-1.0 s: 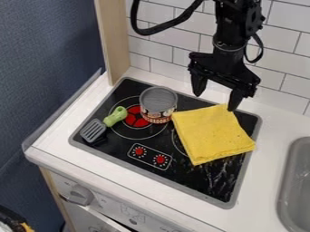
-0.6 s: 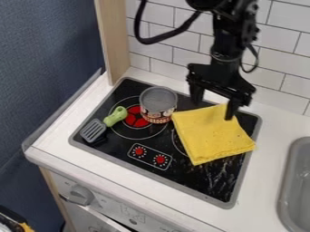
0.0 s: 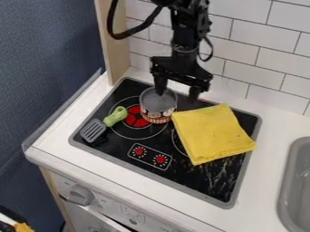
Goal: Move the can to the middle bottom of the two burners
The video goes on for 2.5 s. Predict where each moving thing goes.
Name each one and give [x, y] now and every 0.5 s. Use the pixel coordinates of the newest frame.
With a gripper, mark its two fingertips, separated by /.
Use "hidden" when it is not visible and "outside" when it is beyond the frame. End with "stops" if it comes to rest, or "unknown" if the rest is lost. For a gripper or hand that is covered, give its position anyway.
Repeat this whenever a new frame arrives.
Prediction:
mushroom can with gray lid: [158, 105] [158, 105] [158, 105] [157, 107] [152, 116] [147, 134]
yellow cloth: [212, 134] [212, 134] [212, 134] [212, 134] [213, 135] [213, 142]
black robot gripper: [160, 94]/[190, 102] [156, 86]/[186, 95] [152, 82]/[181, 90] [148, 90]/[178, 99] [142, 103]/[175, 113] [137, 119]/[172, 129]

